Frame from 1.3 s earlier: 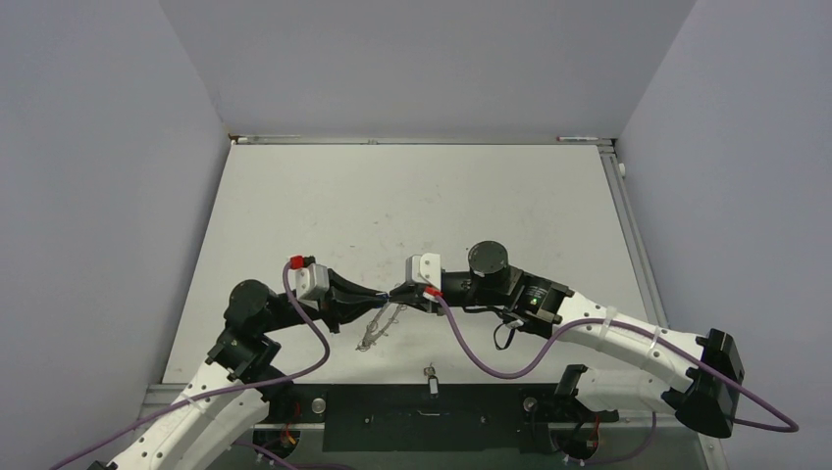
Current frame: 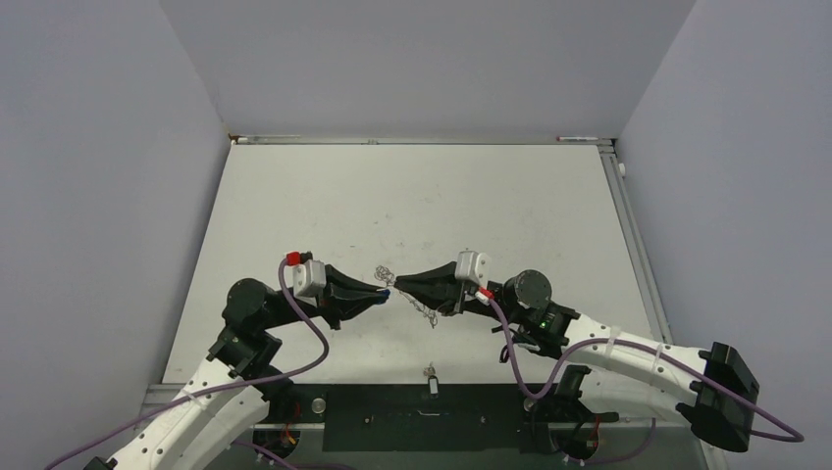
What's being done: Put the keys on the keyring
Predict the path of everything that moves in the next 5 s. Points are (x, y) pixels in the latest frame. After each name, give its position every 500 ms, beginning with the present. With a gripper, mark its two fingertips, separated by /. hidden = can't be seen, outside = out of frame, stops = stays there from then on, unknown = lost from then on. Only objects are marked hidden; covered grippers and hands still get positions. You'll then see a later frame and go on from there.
flat metal keyring with small loops: (407, 296) (401, 295) (402, 289) (395, 283) (388, 279) (385, 284) (384, 290) (385, 296) (384, 296) (383, 282) (390, 243)
key with blue tag: (385, 295) (382, 287) (381, 280) (380, 277) (378, 277) (374, 278) (373, 275) (372, 274) (374, 271) (374, 267) hidden
robot's left gripper: (388, 290)/(388, 293) (384, 283)/(385, 286) (384, 278)/(385, 281) (383, 273)/(384, 275) (381, 271)/(383, 274) (378, 273)/(379, 276) (375, 272)/(376, 275) (374, 272)/(375, 275) (374, 273)/(376, 276) (372, 250)/(374, 253) (381, 221)/(383, 223)
robot's right gripper: (395, 282)/(396, 277) (397, 269)/(398, 265) (395, 263)/(397, 260) (390, 255)/(392, 253) (383, 254)/(386, 253) (378, 262)/(381, 260) (382, 265)/(385, 262) (385, 274)/(388, 271) (388, 275)/(391, 273) (417, 263)/(441, 251) (457, 261)/(481, 255)

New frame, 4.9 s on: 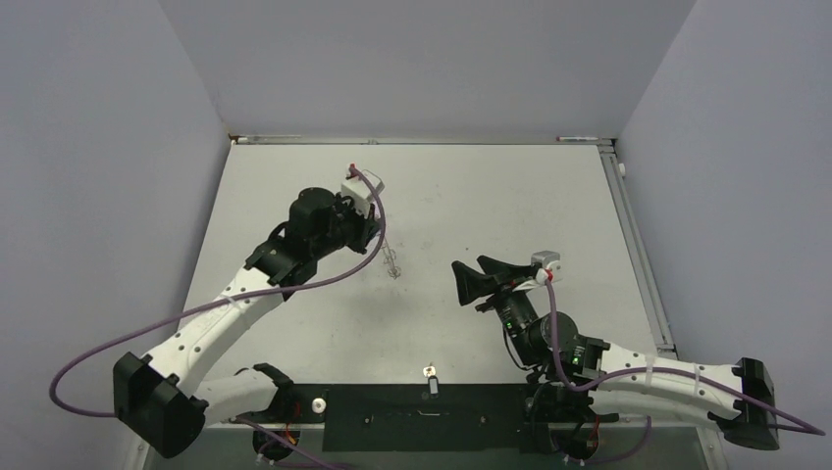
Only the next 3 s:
flat metal keyring with small loops: (386, 249) (417, 196) (425, 194) (419, 216) stops
robot's left gripper: (378, 223)/(381, 224) (413, 168)/(415, 169) (376, 227)/(391, 239) (335, 208)/(374, 226) (269, 213)/(318, 220) (258, 219)/(308, 224) (261, 219)/(311, 225)
robot's right gripper: (455, 261)/(479, 255) (470, 261)/(494, 257) (476, 263)/(500, 260) (462, 260)/(498, 254) (469, 235)/(517, 229) (459, 243)/(508, 233) (450, 246)/(498, 234)

